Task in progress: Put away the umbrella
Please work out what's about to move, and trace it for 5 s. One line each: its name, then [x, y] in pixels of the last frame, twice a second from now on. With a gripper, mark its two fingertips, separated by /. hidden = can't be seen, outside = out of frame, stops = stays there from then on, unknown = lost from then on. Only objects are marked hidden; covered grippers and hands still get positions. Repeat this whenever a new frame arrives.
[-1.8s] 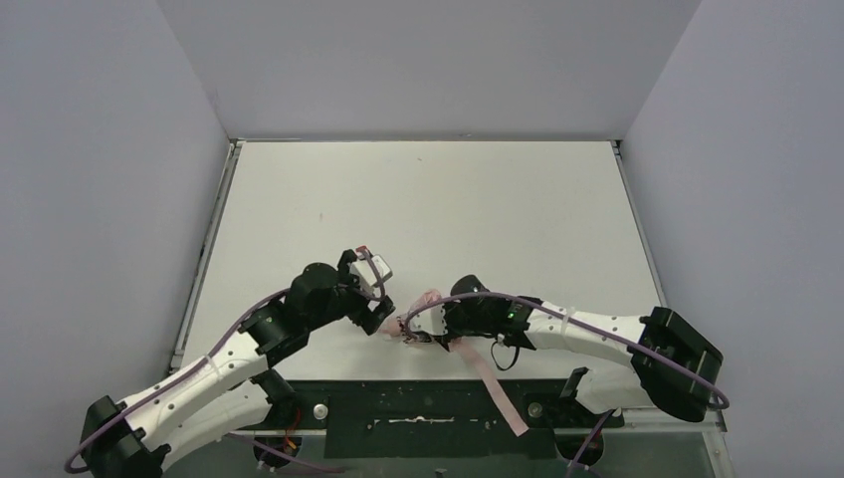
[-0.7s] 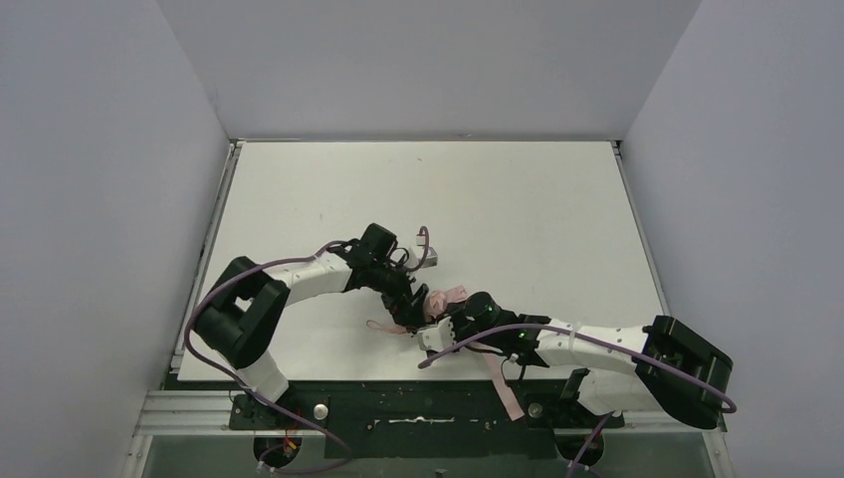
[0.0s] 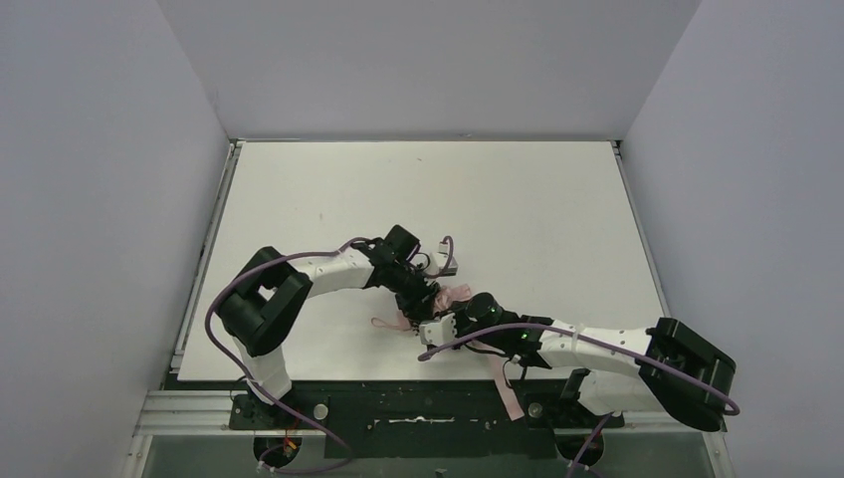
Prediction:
pink folded umbrella: [437, 310] [443, 310] [442, 309] [442, 306] [439, 302] [438, 300] [437, 298] [428, 291] stops
robot's left gripper: [430, 317]/[432, 323] [431, 318]/[434, 325] [427, 312]/[430, 319] [423, 307]/[428, 314] [421, 304]/[427, 311] [421, 303]/[426, 310] [419, 302]/[425, 308] [410, 293]/[416, 298] [405, 292]/[412, 297] [405, 293]/[412, 298] [404, 286]/[410, 291]
robot's right gripper: [450, 309]/[450, 306] [462, 310]/[469, 284] [480, 307]/[505, 304] [491, 305]/[515, 316] [481, 320]/[508, 324] [480, 324]/[495, 324] [486, 331]/[486, 331] [466, 351]/[466, 351] [458, 359]/[458, 359] [453, 362]/[453, 362] [471, 385]/[471, 385]

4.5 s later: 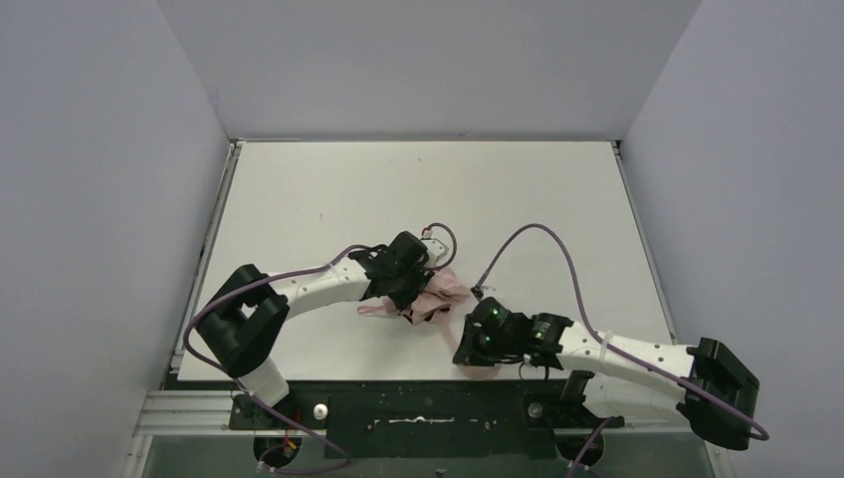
robot's right gripper: [454, 364]/[455, 364] [471, 385]/[471, 385] [481, 388]/[481, 388] [460, 417]/[476, 403] [461, 366]/[489, 349] [495, 278]/[527, 280] [463, 359]/[484, 358] [453, 379]/[469, 378] [459, 386]/[461, 386] [478, 368]/[478, 368] [464, 391]/[464, 391]

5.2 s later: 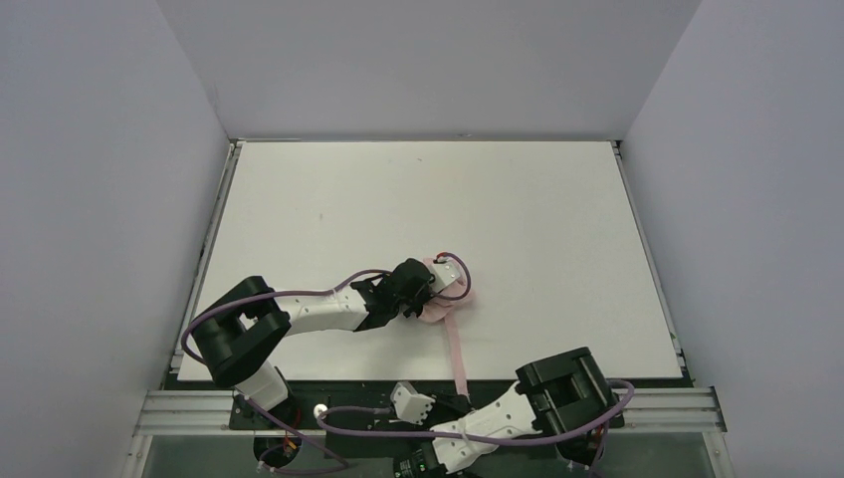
pink folded umbrella: [438, 293] [438, 293] [438, 295] [440, 300] [441, 305] [443, 305] [443, 305] [444, 304] [450, 306] [453, 314] [452, 314]
robot's left gripper: [413, 288]/[417, 294] [413, 288]/[417, 294] [413, 288]/[417, 294] [423, 288]/[424, 295] [431, 288]/[431, 293] [433, 287]/[433, 293] [432, 289]/[432, 294] [425, 281]/[427, 296] [388, 261]/[403, 283] [399, 266]/[412, 291] [423, 274]/[432, 300]
robot's right gripper: [460, 401]/[462, 397] [447, 386]/[465, 370] [499, 298]/[527, 305] [483, 235]/[510, 231] [468, 267]/[478, 244] [463, 302]/[470, 278] [462, 310]/[468, 293] [466, 303]/[469, 295] [472, 298]/[475, 287] [468, 302]/[467, 290] [464, 301]/[463, 290]

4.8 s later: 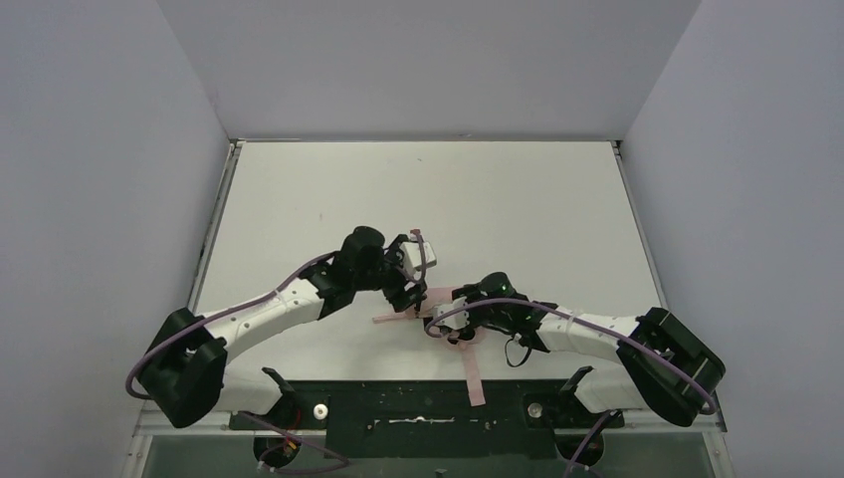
robot's left gripper: [417, 270]/[427, 296] [431, 288]/[439, 312] [436, 305]/[439, 313] [438, 307]/[439, 309] [428, 305]/[429, 308] [434, 307]/[435, 311] [442, 313]/[442, 317] [443, 314]/[444, 317] [444, 314]/[445, 318] [437, 307]/[440, 327] [397, 275]/[420, 309]
robot's right gripper: [464, 302]/[463, 290] [464, 300]/[463, 289] [465, 299]/[463, 288] [470, 308]/[468, 287] [476, 293]/[487, 269] [495, 244]/[520, 229] [480, 269]/[491, 245] [475, 315]/[474, 289] [472, 319]/[470, 296] [471, 315]/[470, 307] [471, 316]/[470, 306]

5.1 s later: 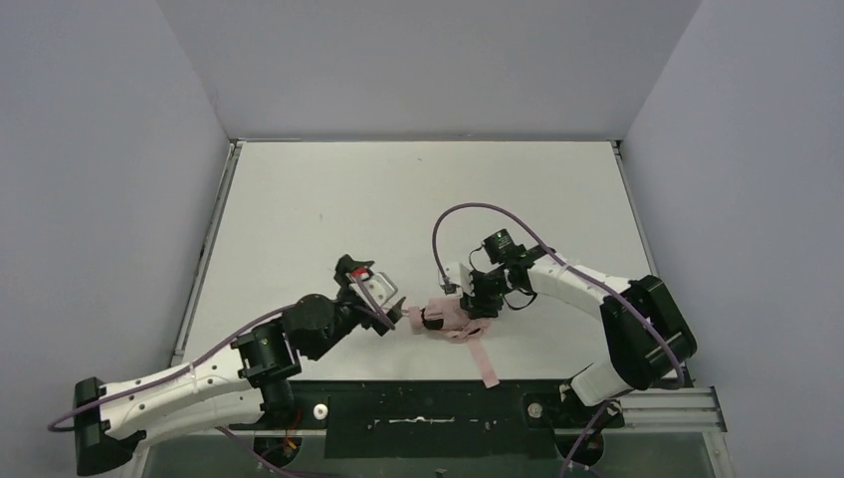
pink folded umbrella: [455, 317] [450, 312] [447, 309] [447, 309] [446, 309] [445, 309] [440, 306] [436, 302] [431, 299] stops
robot's left gripper: [378, 266]/[406, 297] [382, 272]/[408, 297] [414, 282]/[433, 303] [423, 300]/[438, 316] [438, 305]/[448, 318] [440, 308]/[444, 313] [434, 308]/[439, 314] [429, 304]/[435, 309] stops
robot's right gripper: [469, 314]/[468, 304] [461, 305]/[460, 295] [461, 301]/[459, 291] [461, 301]/[459, 291] [461, 300]/[459, 290] [461, 301]/[460, 291] [468, 299]/[482, 274] [489, 306]/[512, 309] [485, 319]/[508, 328] [475, 310]/[496, 319] [476, 317]/[496, 324]

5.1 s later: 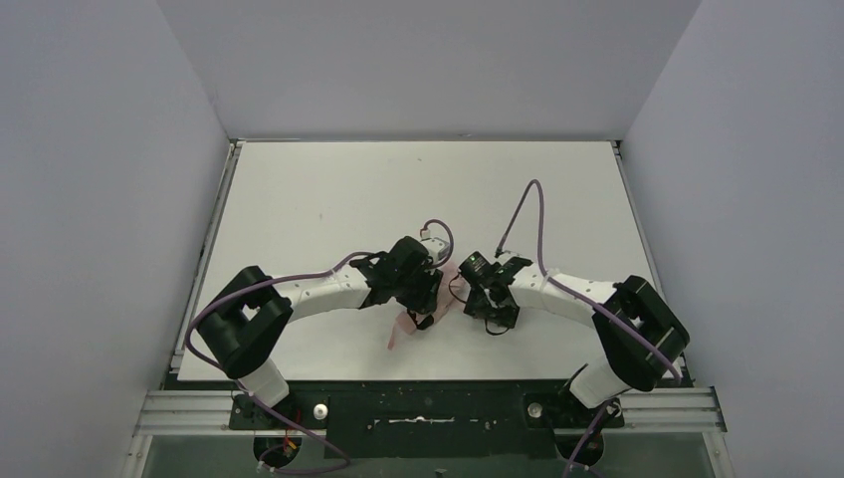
pink folded umbrella: [430, 297] [430, 297] [430, 297] [430, 297] [430, 300] [432, 306] [437, 320] [436, 324] [439, 322] [445, 321] [448, 321]
robot's right gripper: [476, 316]/[496, 323] [476, 307]/[496, 315] [476, 306]/[492, 312] [480, 310]/[480, 310] [462, 327]/[462, 327] [473, 334]/[473, 334] [478, 348]/[478, 348] [502, 323]/[522, 332] [496, 228]/[529, 228] [466, 260]/[477, 234] [467, 308]/[466, 280]

